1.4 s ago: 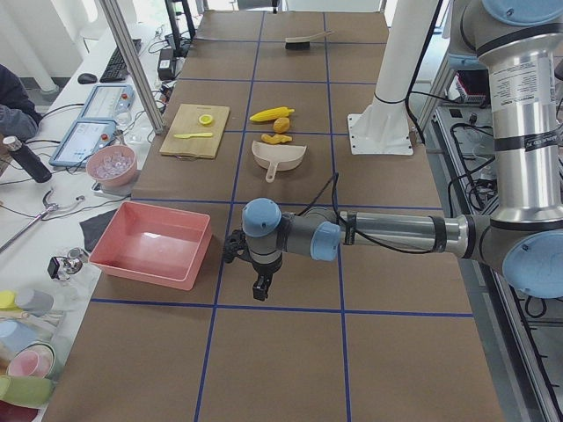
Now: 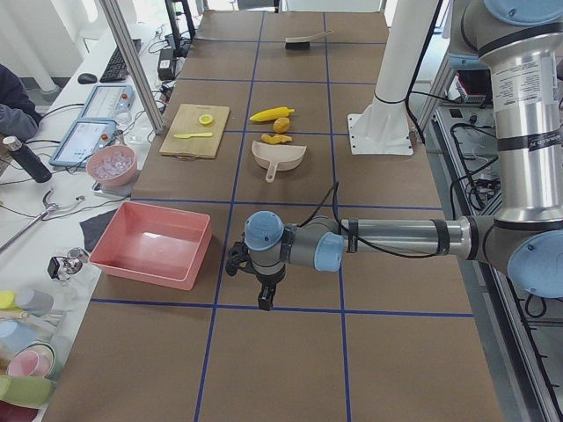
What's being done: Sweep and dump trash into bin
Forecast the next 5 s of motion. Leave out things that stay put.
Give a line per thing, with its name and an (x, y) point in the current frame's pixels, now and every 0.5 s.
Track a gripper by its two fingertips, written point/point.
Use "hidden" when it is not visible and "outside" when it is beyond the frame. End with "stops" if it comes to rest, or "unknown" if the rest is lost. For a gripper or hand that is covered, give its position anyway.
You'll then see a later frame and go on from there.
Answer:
robot's left gripper: (269, 304)/(278, 275) (270, 307)/(278, 278) (279, 327)/(285, 296) (270, 323)/(275, 292) (235, 294)/(242, 263) (214, 256)/(228, 232) (226, 212)/(244, 194) (241, 172)/(263, 164) (265, 148)/(288, 151) (264, 149)/(285, 156) (262, 154)/(284, 159)
robot's right gripper: (278, 13)/(279, 6) (278, 13)/(279, 6) (279, 12)/(281, 5) (280, 14)/(281, 7) (279, 12)/(281, 6) (292, 13)/(293, 8) (311, 23)/(309, 18) (319, 29)/(316, 22) (319, 33)/(316, 26) (320, 36)/(317, 30) (324, 40)/(320, 34)

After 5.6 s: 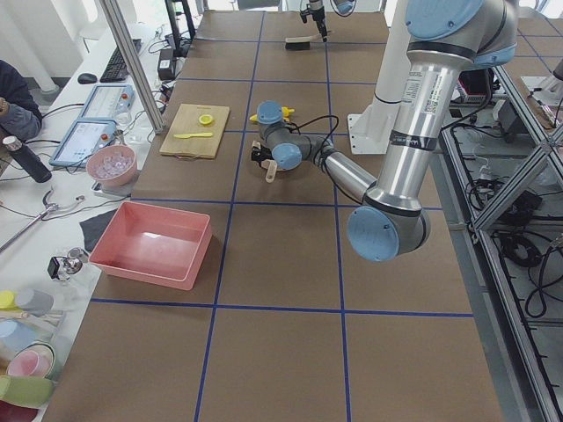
hand brush with black bristles: (304, 41) (302, 41) (297, 39) (282, 35) (268, 45) (262, 59) (274, 76) (282, 88) (284, 95) (283, 102) (282, 109)
robot's right gripper: (326, 42)/(323, 37) (325, 42)/(324, 40) (319, 39)/(317, 37) (304, 39)/(303, 37) (288, 51)/(287, 49) (283, 69)/(283, 67) (298, 83)/(298, 80) (308, 91)/(307, 88) (306, 98)/(306, 95) (304, 105)/(304, 102) (306, 112)/(305, 109)

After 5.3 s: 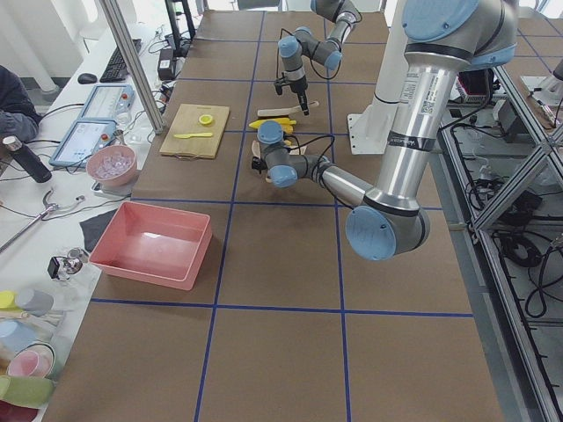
hand brush with black bristles: (281, 113) (283, 120) (283, 124) (282, 125) (281, 125) (282, 123) (286, 114) (290, 106) (293, 101) (289, 109) (287, 116)
yellow corn cob: (272, 123) (273, 130) (272, 135) (275, 135) (280, 133) (283, 130) (284, 128) stops
brown potato: (284, 130) (286, 138) (287, 142) hidden hidden hidden hidden hidden hidden hidden hidden
ginger root: (276, 142) hidden hidden hidden hidden hidden hidden hidden hidden (268, 151) (268, 151)
robot's right gripper: (307, 115)/(306, 112) (309, 123)/(309, 120) (309, 128)/(309, 125) (310, 132)/(309, 130) (309, 133)/(309, 132) (306, 130)/(306, 129) (300, 99)/(301, 97) (314, 93)/(314, 91) (318, 99)/(318, 96) (312, 109)/(312, 106) (312, 118)/(312, 115)

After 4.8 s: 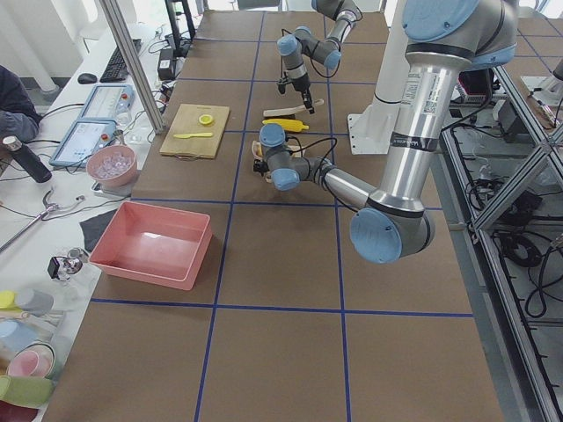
hand brush with black bristles: (287, 113) (287, 118) (288, 121) (290, 127) (292, 132) (292, 134) (292, 136) (292, 137) (291, 137) (291, 136) (290, 131)
yellow corn cob: (286, 125) (287, 129) (287, 132) (286, 138) (284, 143) (281, 146) (279, 148) stops
robot's right gripper: (313, 114)/(312, 111) (312, 121)/(312, 118) (314, 126)/(315, 124) (318, 133)/(318, 131) (319, 138)/(320, 136) (320, 142)/(320, 140) (319, 144)/(319, 142) (317, 145)/(317, 144) (317, 146)/(318, 145) (314, 142)/(315, 141) (313, 138)/(314, 136)

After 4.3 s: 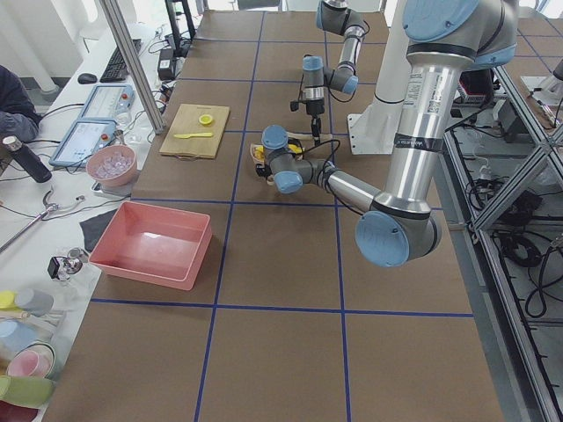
beige dustpan: (276, 158) (276, 158) (276, 158) (276, 158) (276, 158) (276, 156) (275, 152) (274, 148) (273, 136) (258, 148) (237, 175)
hand brush with black bristles: (291, 137) (290, 132) (289, 128) (289, 122) (289, 114) (291, 106) (293, 98) (296, 89) (291, 72) (290, 63) (292, 57)
yellow corn cob: (277, 149) (277, 149) (277, 149) (277, 149) (277, 148) (276, 146) (275, 142) (274, 138) (271, 123) (255, 136) (231, 166)
ginger root: (267, 156) (267, 156) (267, 156) (267, 156) (267, 155) (267, 153) (266, 150) (265, 147) (262, 137) (249, 153) (228, 186)
robot's left gripper: (268, 178)/(282, 179) (268, 178)/(282, 179) (270, 178)/(280, 179) (271, 178)/(279, 179) (271, 177)/(279, 178) (271, 174)/(279, 174) (271, 170)/(279, 170) (272, 167)/(280, 167) (273, 158)/(281, 158) (264, 159)/(273, 158) (249, 189)/(258, 186)
robot's right gripper: (316, 144)/(317, 143) (312, 139)/(313, 138) (314, 135)/(315, 134) (314, 129)/(315, 128) (315, 122)/(315, 120) (317, 114)/(317, 111) (319, 102)/(319, 99) (321, 94)/(321, 91) (319, 77)/(319, 73) (312, 60)/(312, 56) (314, 56)/(313, 53)

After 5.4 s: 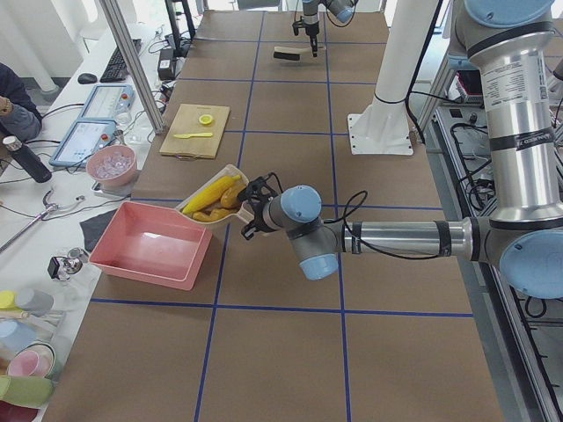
beige dustpan: (217, 200) (202, 232) (188, 248) (175, 255) (163, 261) (160, 255) (168, 230) (192, 180) (220, 163) (249, 160) (278, 156)
yellow corn cob: (209, 193) (194, 227) (182, 240) (171, 239) (162, 239) stops
brown potato: (232, 197) (217, 226) (201, 235) (185, 231) (170, 228) stops
ginger root: (209, 215) (196, 248) (181, 259) (163, 256) (147, 253) (135, 259) (129, 262) stops
robot's left gripper: (246, 230)/(254, 223) (238, 263)/(244, 254) (221, 267)/(228, 259) (205, 268)/(213, 260) (195, 264)/(204, 257) (191, 258)/(201, 251) (185, 231)/(196, 225) (210, 184)/(220, 184) (259, 160)/(267, 162) (272, 168)/(280, 169) (272, 173)/(281, 174)
robot's right gripper: (316, 58)/(315, 55) (321, 55)/(320, 52) (323, 55)/(323, 53) (324, 56)/(323, 53) (323, 56)/(322, 48) (321, 53)/(319, 46) (313, 45)/(312, 38) (297, 27)/(297, 19) (285, 17)/(287, 9) (286, 12)/(288, 4) (286, 7)/outside

